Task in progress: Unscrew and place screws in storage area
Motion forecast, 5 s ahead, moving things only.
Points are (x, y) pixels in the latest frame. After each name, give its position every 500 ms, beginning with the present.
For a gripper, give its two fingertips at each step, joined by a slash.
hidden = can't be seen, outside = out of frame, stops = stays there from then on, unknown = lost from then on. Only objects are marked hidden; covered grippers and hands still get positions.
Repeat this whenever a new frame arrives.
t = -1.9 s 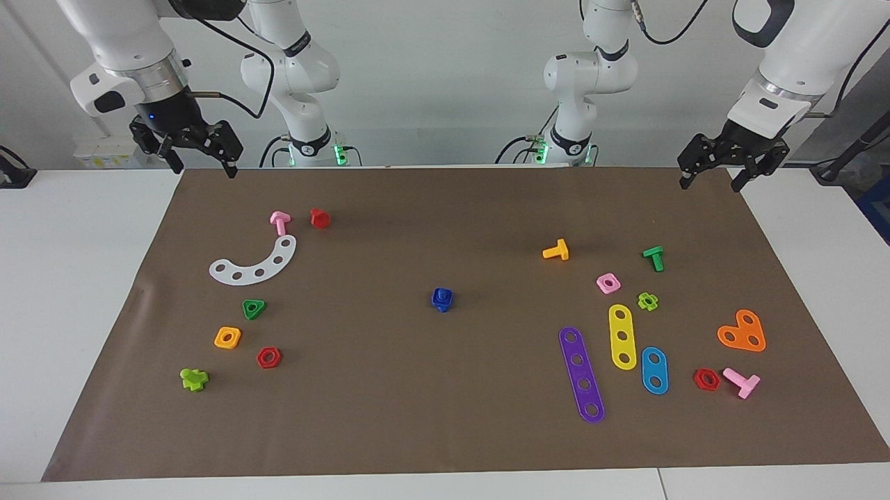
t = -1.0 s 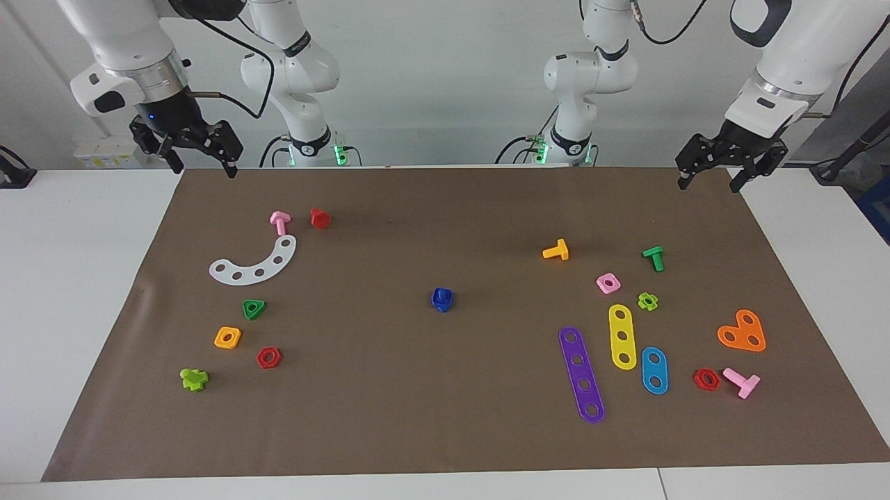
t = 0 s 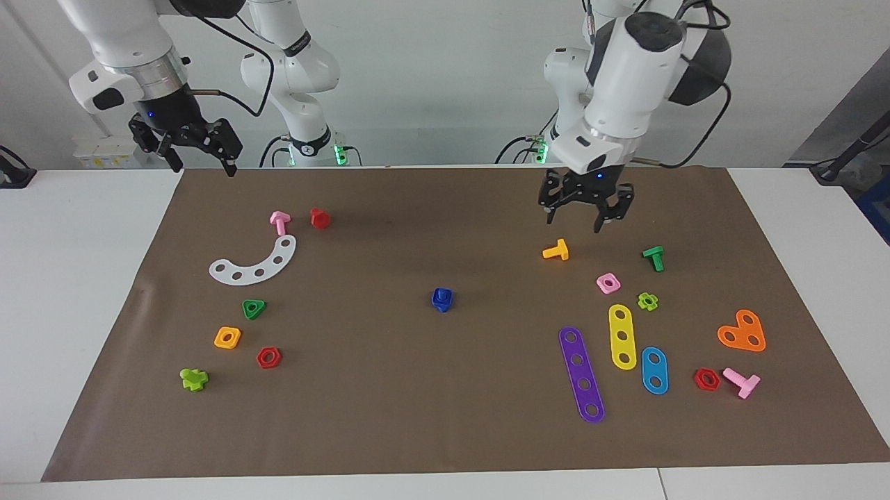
blue square nut: (442, 296) (442, 296) (442, 296) (442, 296) (442, 296) (442, 296) (443, 296) (443, 294) (441, 291) (453, 285) (497, 286)
robot's left gripper: (553, 220)/(597, 228) (472, 257)/(513, 266) (433, 279)/(472, 287) (428, 292)/(465, 299) (428, 296)/(462, 303) (429, 297)/(459, 304) (430, 299)/(456, 305) (433, 301)/(451, 305) (431, 296)/(449, 299) (436, 289)/(456, 292) (488, 289)/(507, 291)

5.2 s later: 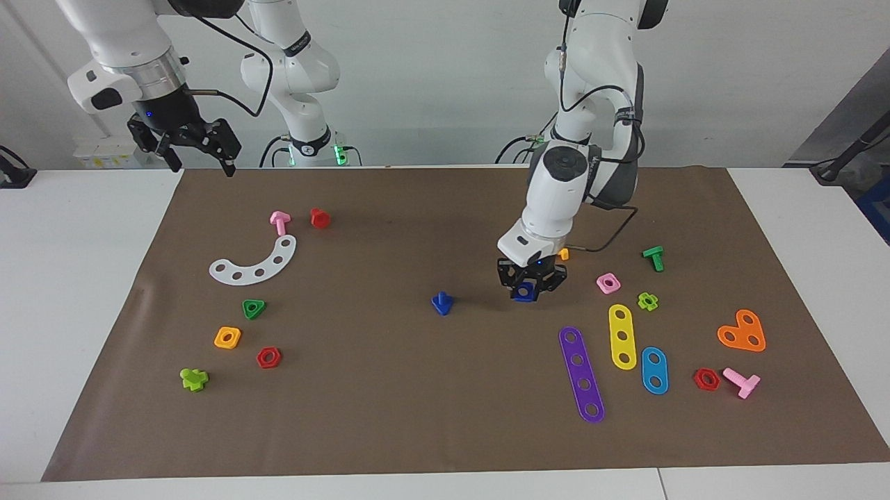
blue square nut: (524, 290) (567, 301) stops
blue triangle-head screw: (442, 303) (442, 303) (442, 303) (442, 303) (442, 303) (442, 303) (441, 303) (409, 295) (307, 299) (292, 307) (290, 310)
robot's left gripper: (515, 296)/(535, 299) (563, 306)/(582, 307) (563, 300)/(595, 301) (597, 264)/(639, 267) (671, 212)/(721, 215) (691, 182)/(744, 186) stops
robot's right gripper: (179, 168)/(229, 173) (200, 180)/(251, 182) (305, 232)/(353, 233) (401, 285)/(442, 284) (426, 295)/(464, 292) (428, 300)/(454, 299) (437, 301)/(444, 301) (401, 291)/(410, 291) (300, 295)/(309, 295) (283, 306)/(291, 305) (266, 306)/(301, 304)

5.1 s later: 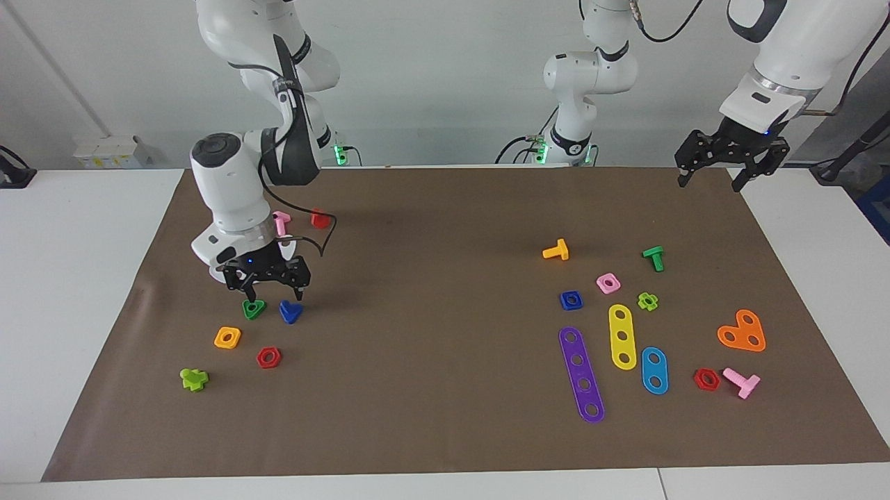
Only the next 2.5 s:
robot's right gripper: (254, 299)/(297, 297) (198, 232)/(250, 232) (145, 178)/(194, 185) (151, 171)/(202, 177) (163, 171)/(216, 175) (165, 172)/(218, 175)

